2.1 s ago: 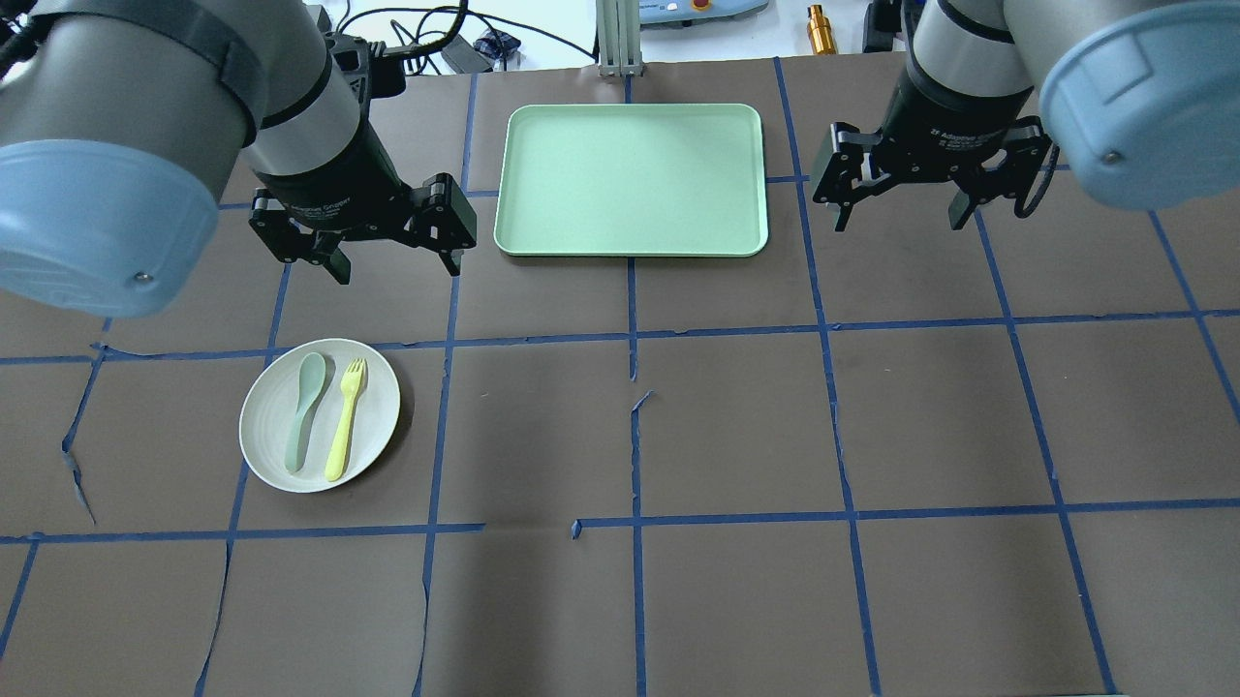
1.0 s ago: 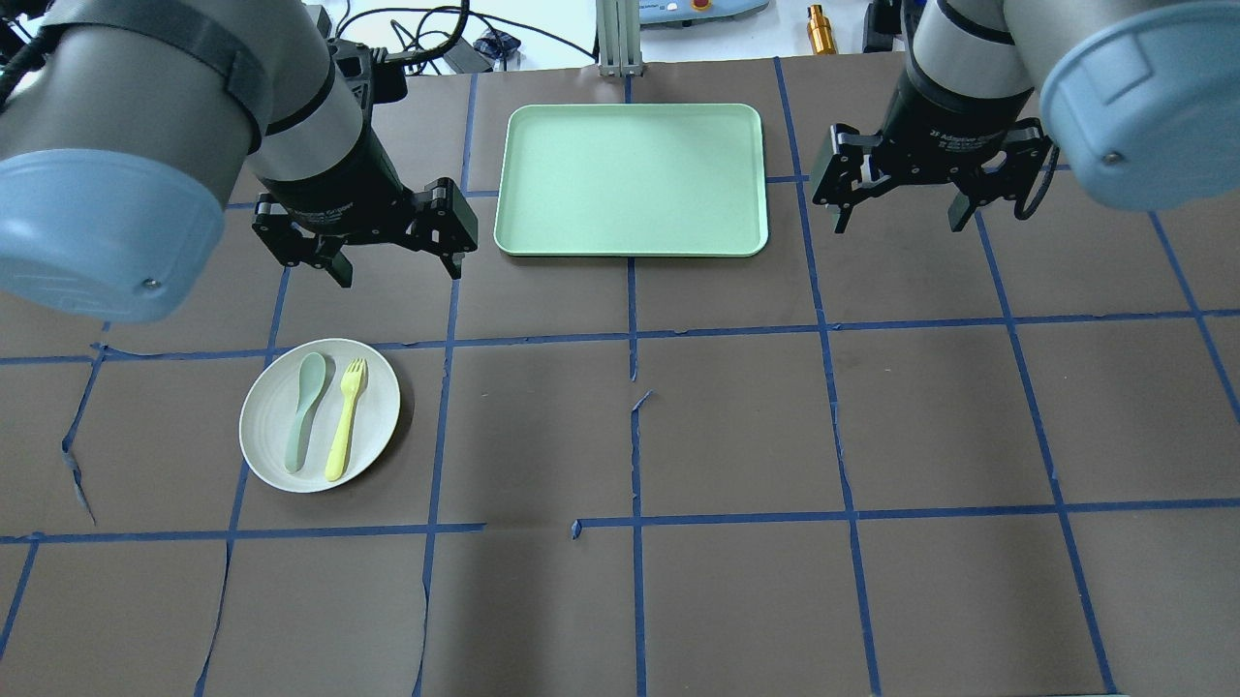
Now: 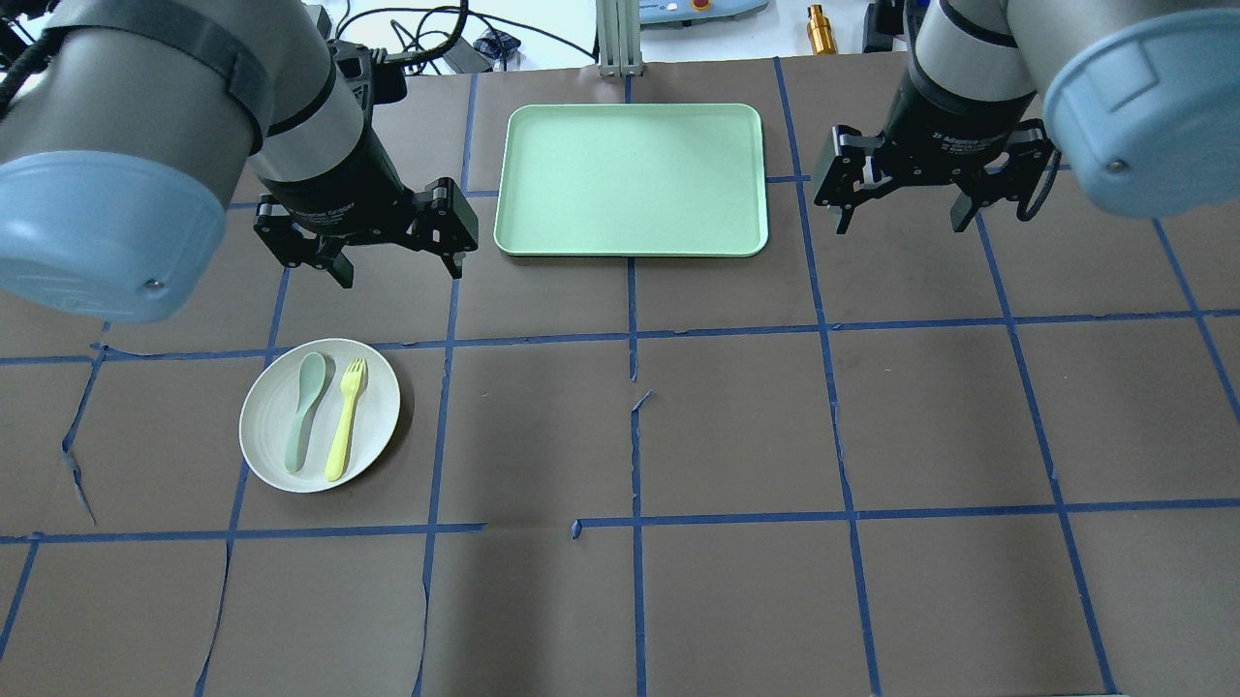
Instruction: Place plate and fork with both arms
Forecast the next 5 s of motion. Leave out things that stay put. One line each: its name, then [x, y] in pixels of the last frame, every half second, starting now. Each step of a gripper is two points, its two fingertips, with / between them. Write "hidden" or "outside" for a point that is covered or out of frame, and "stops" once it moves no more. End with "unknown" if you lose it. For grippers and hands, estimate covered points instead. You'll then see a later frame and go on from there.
white round plate: [320, 414] [320, 414] [320, 414] [320, 414] [320, 414] [320, 414] [328, 407] [340, 397] [351, 386] [381, 330] [462, 265]
yellow plastic fork: [345, 418] [345, 418] [345, 418] [345, 418] [345, 418] [345, 418] [352, 410] [361, 398] [370, 386] [399, 328] [478, 269]
pale green spoon: [304, 409] [304, 409] [304, 409] [304, 409] [304, 409] [304, 409] [312, 401] [323, 391] [334, 381] [358, 330] [445, 265]
robot's left gripper: [355, 279]/[454, 269] [355, 275]/[454, 265] [350, 278]/[447, 268] [260, 313]/[345, 305] [224, 382]/[289, 378] [234, 408]/[282, 404] [247, 412]/[277, 409] [260, 410]/[263, 410] [277, 392]/[280, 392] [306, 344]/[308, 343] [388, 276]/[390, 275]

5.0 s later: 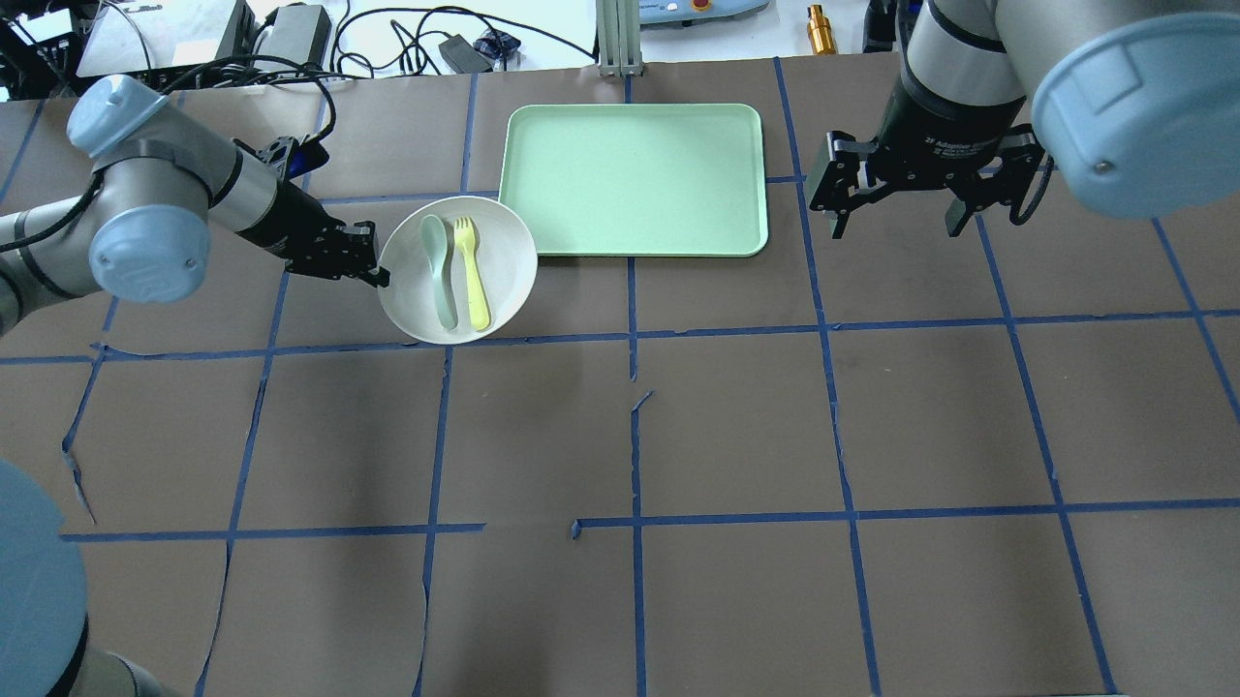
white round plate: [457, 269] [515, 218] [577, 168] [615, 157] [634, 171] stops
yellow plastic fork: [473, 273] [529, 224] [588, 175] [625, 165] [641, 176] stops
pale green spoon: [440, 269] [494, 216] [561, 166] [598, 155] [616, 169] stops
robot's left gripper: [381, 283]/[383, 282] [453, 215]/[455, 214] [507, 169]/[509, 168] [544, 162]/[546, 162] [563, 176]/[565, 175] [553, 177]/[574, 172] [465, 175]/[524, 157] [355, 209]/[434, 200] [305, 243]/[406, 235] [305, 277]/[408, 271] [306, 280]/[409, 275]
robot's right gripper: [842, 228]/[948, 227] [842, 228]/[947, 227] [843, 234]/[947, 233] [843, 239]/[948, 237] [843, 239]/[948, 237] [843, 239]/[947, 237] [843, 238]/[948, 237] [843, 239]/[947, 237] [843, 239]/[948, 237] [842, 236]/[947, 234] [794, 210]/[888, 204]

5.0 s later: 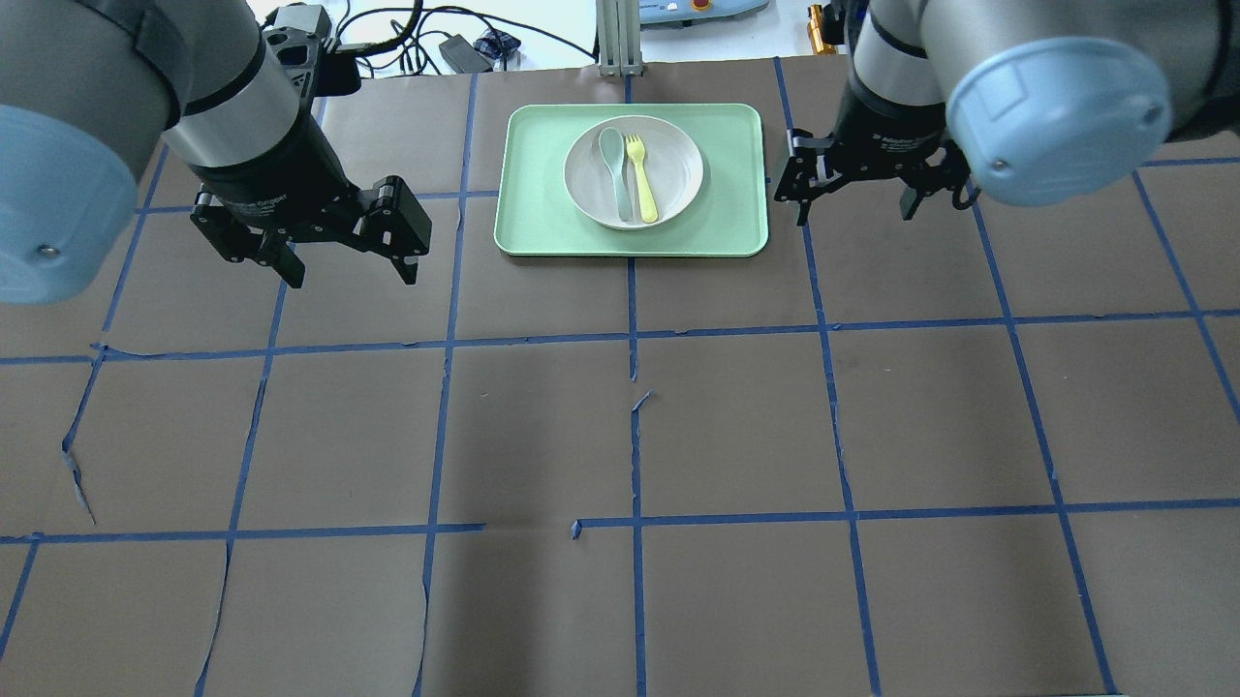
yellow plastic fork: [641, 178] [641, 178] [641, 178] [641, 178] [641, 178] [641, 178] [644, 177] [653, 170] [702, 154] [733, 170] [740, 183]
robot's right gripper: [805, 214]/[900, 209] [699, 154]/[773, 145] [652, 148]/[714, 143] [639, 175]/[694, 172] [644, 189]/[681, 188] [638, 195]/[671, 194] [645, 200]/[662, 199] [648, 188]/[663, 187] [690, 163]/[705, 163] [738, 190]/[754, 190] [743, 201]/[759, 201]

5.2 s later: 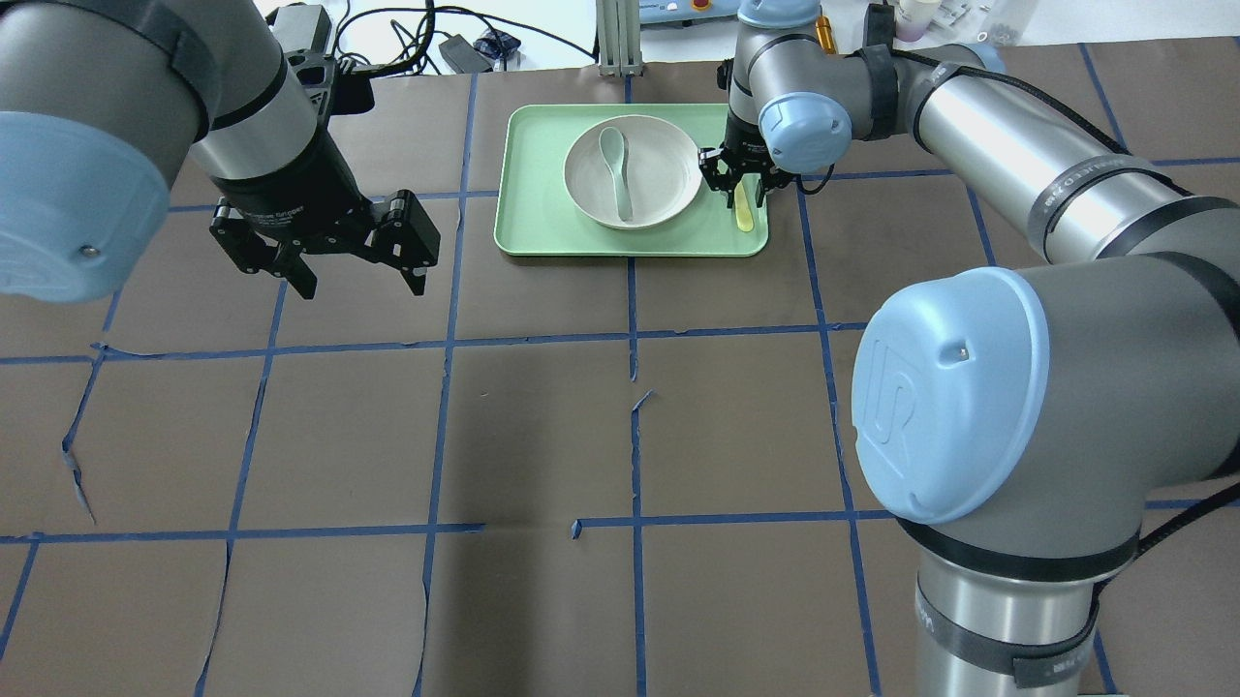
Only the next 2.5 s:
robot's right gripper: [739, 200]/[762, 200] [738, 174]/[805, 170] [817, 166]/[909, 159] [848, 225]/[953, 218] [847, 247]/[952, 239] [847, 247]/[952, 240]

